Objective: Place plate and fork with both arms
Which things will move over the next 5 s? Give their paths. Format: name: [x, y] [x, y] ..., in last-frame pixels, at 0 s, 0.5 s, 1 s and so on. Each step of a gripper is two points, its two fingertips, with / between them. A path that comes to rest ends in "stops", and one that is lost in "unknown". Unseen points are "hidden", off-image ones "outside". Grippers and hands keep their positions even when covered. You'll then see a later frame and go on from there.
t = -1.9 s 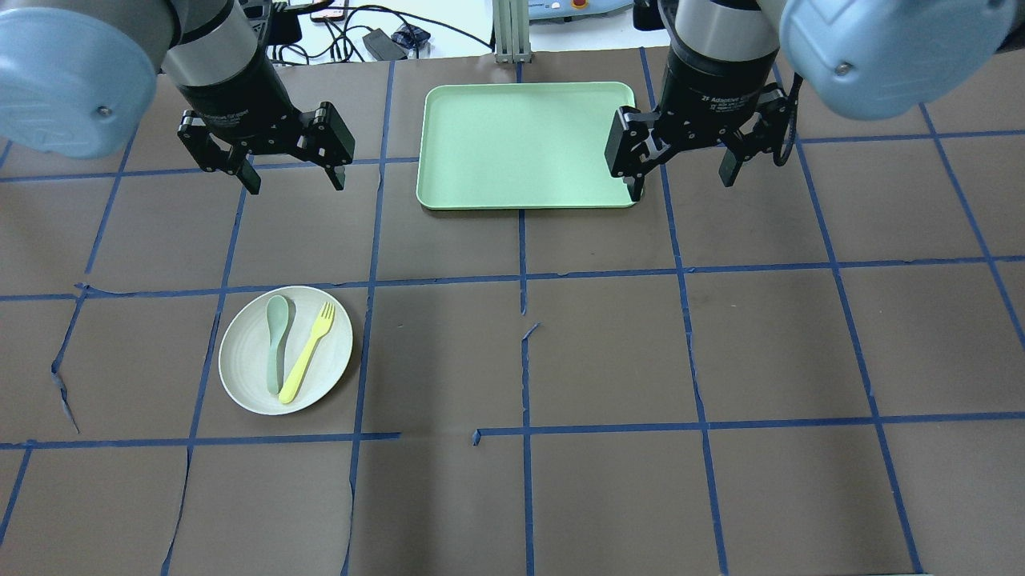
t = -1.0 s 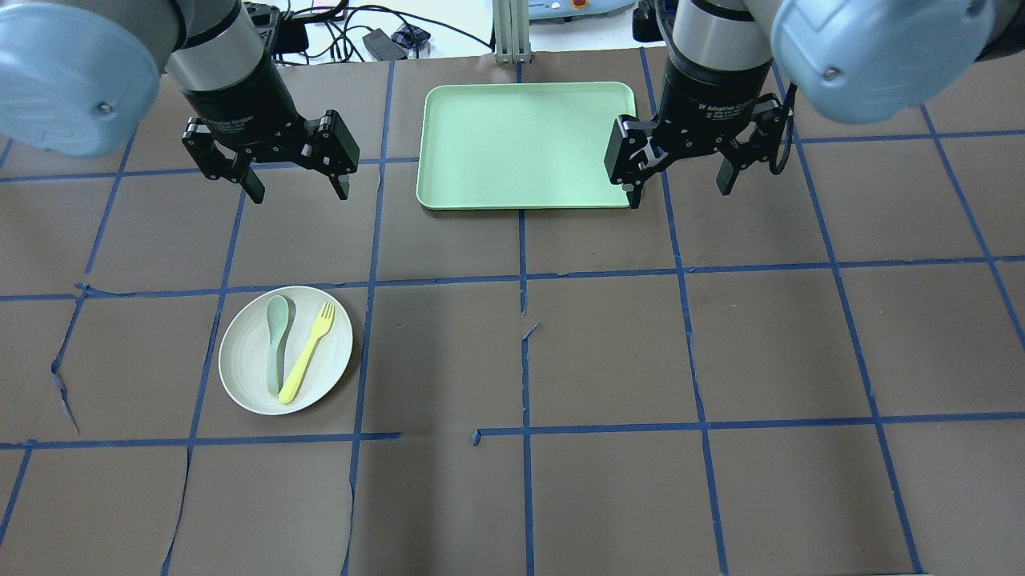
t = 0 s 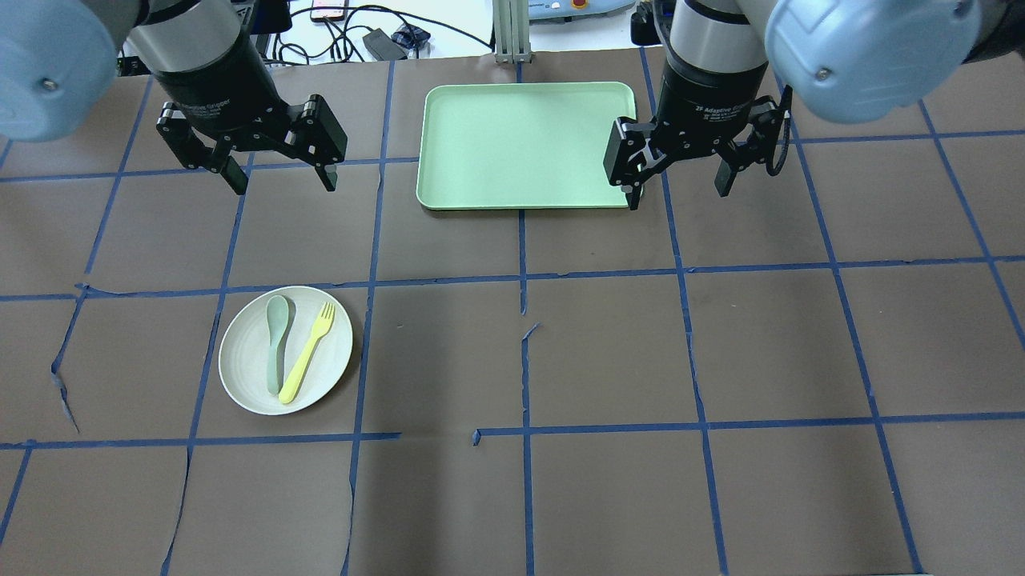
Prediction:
white round plate: [285, 349] [285, 349] [285, 349] [285, 349] [285, 349] [285, 349] [285, 349] [284, 352] [279, 350] [274, 328] [279, 297]
yellow plastic fork: [307, 352] [307, 352] [307, 352] [307, 352] [307, 352] [307, 352] [307, 352] [305, 355] [300, 354] [296, 336] [305, 305]
pale green spoon: [275, 341] [275, 341] [275, 341] [275, 341] [275, 341] [275, 341] [275, 341] [274, 343] [270, 340] [271, 319] [295, 292]
robot's left gripper: [249, 190]/[331, 185] [254, 196]/[335, 192] [253, 221]/[331, 216] [177, 238]/[253, 221] [147, 316]/[214, 295] [176, 349]/[233, 332] [201, 371]/[251, 360] [217, 374]/[243, 368] [218, 368]/[222, 367] [211, 337]/[214, 337] [215, 310]/[218, 310]

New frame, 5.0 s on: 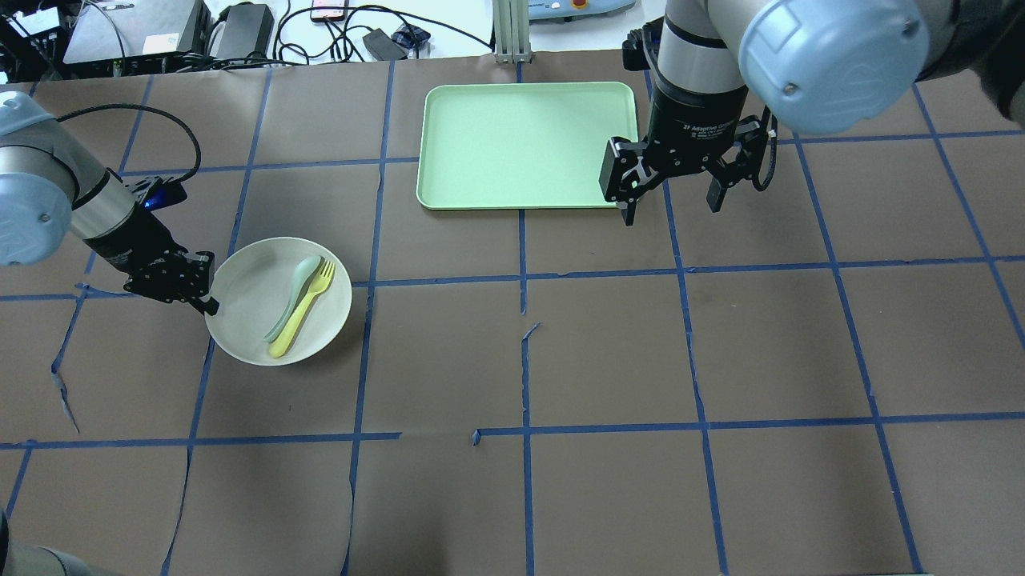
white round plate: [277, 301] [306, 244] [359, 184] [423, 138] [478, 122] [516, 125] [527, 134] stops
yellow plastic fork: [303, 309] [332, 246] [382, 184] [443, 138] [495, 122] [530, 126] [541, 136] stops
pale green spoon: [293, 296] [319, 241] [367, 184] [427, 139] [480, 124] [516, 128] [528, 137] stops
robot's left gripper: [214, 312]/[216, 312] [245, 282]/[247, 281] [303, 224]/[305, 222] [373, 170]/[375, 169] [432, 152]/[433, 150] [467, 157]/[469, 156] [480, 167]/[483, 164] [455, 166]/[486, 144] [367, 169]/[421, 151] [290, 197]/[351, 188] [286, 218]/[347, 209]
robot's right gripper: [631, 218]/[708, 207] [631, 218]/[709, 206] [632, 217]/[709, 205] [634, 214]/[712, 201] [644, 208]/[724, 194] [644, 209]/[723, 195] [640, 209]/[720, 195] [642, 202]/[720, 188] [617, 162]/[687, 150] [585, 136]/[643, 130] [564, 130]/[594, 130]

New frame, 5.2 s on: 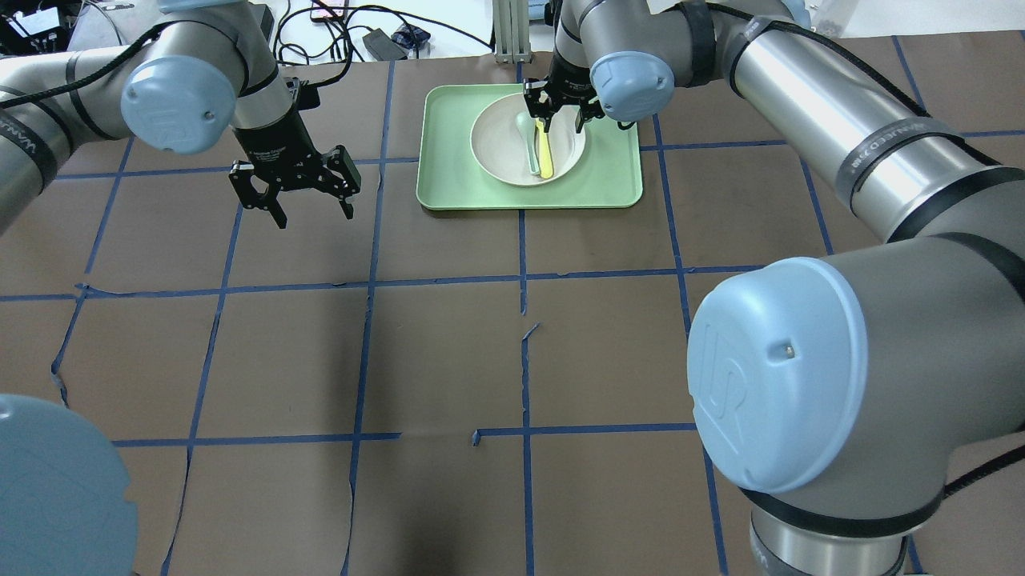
yellow plastic fork: [543, 139] [543, 139] [543, 139] [543, 139] [543, 139] [544, 138] [547, 136] [550, 126] [551, 104] [594, 114] [606, 133]
robot's right gripper: [549, 126]/[578, 126] [535, 129]/[562, 131] [534, 137]/[560, 139] [534, 143]/[560, 145] [537, 145]/[563, 147] [540, 148]/[567, 149] [541, 147]/[562, 148] [549, 146]/[553, 146] [553, 116]/[558, 117] [594, 126]/[598, 127] [604, 146]/[608, 147]

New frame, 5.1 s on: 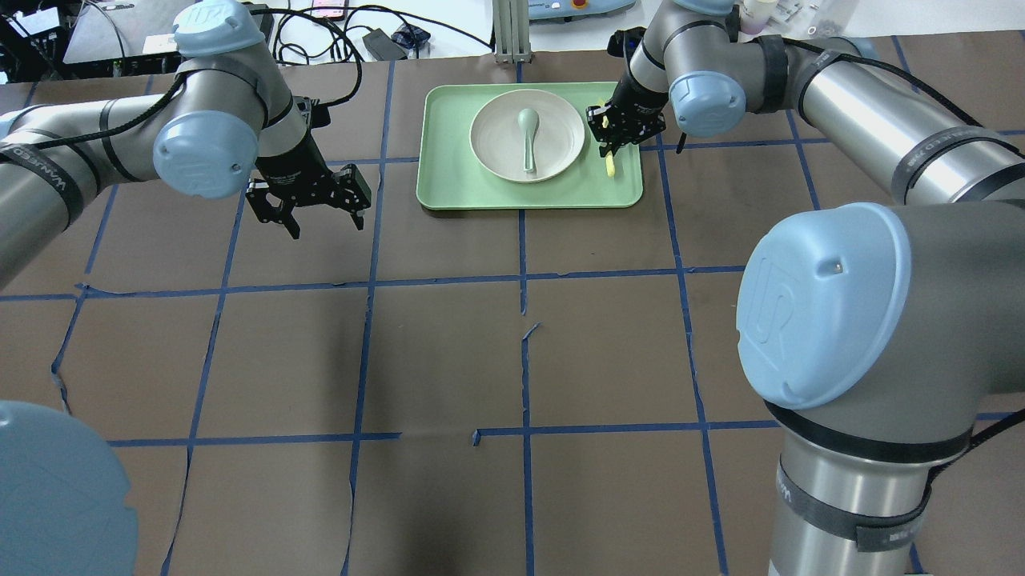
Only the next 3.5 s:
robot's left gripper: [300, 235]/[359, 227] [300, 235]/[358, 226] [299, 235]/[357, 226] [255, 228]/[320, 223] [196, 199]/[273, 195] [175, 173]/[259, 170] [267, 171]/[342, 169] [282, 176]/[358, 176]
robot's right gripper: [604, 151]/[609, 151] [605, 159]/[610, 159] [594, 149]/[634, 152] [632, 141]/[690, 139] [664, 142]/[734, 135] [670, 153]/[748, 143] [676, 160]/[758, 149] [673, 166]/[756, 156]

